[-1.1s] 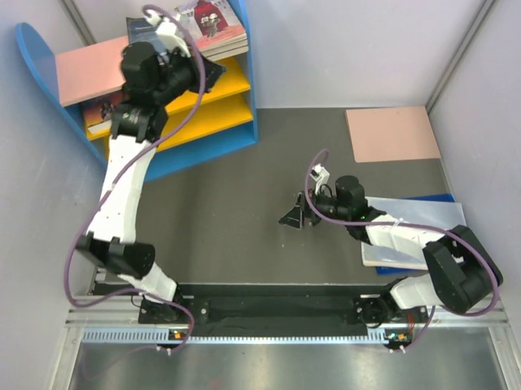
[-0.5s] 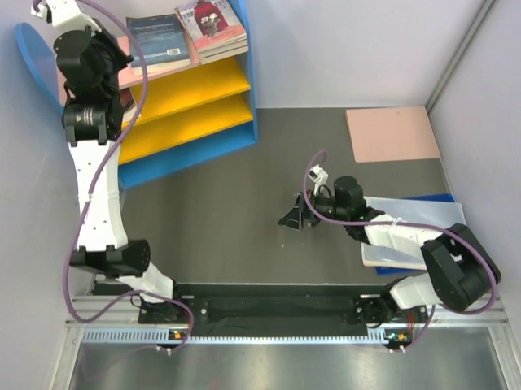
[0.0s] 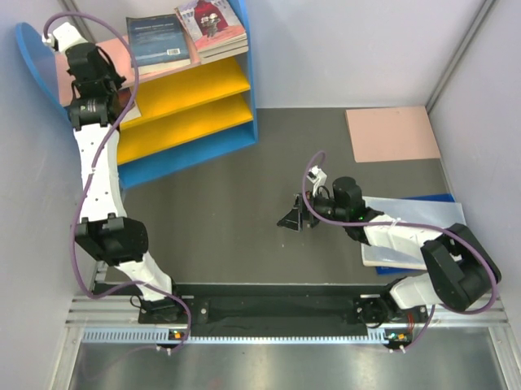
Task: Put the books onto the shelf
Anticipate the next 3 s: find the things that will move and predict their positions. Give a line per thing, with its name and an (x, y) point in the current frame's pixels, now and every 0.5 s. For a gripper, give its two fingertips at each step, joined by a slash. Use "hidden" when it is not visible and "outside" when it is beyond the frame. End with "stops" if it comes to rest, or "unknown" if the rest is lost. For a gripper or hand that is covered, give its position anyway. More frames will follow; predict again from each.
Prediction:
robot's left gripper: (106, 74)/(106, 74) (106, 63)/(106, 63) (117, 54)/(117, 54) (135, 48)/(135, 48) (130, 50)/(130, 50) (169, 65)/(186, 59) (203, 136)/(231, 139)
robot's right gripper: (277, 223)/(289, 216) (277, 223)/(289, 216) (277, 223)/(289, 216) (277, 223)/(290, 216) (278, 222)/(290, 215) (281, 220)/(295, 213) (286, 220)/(302, 211)

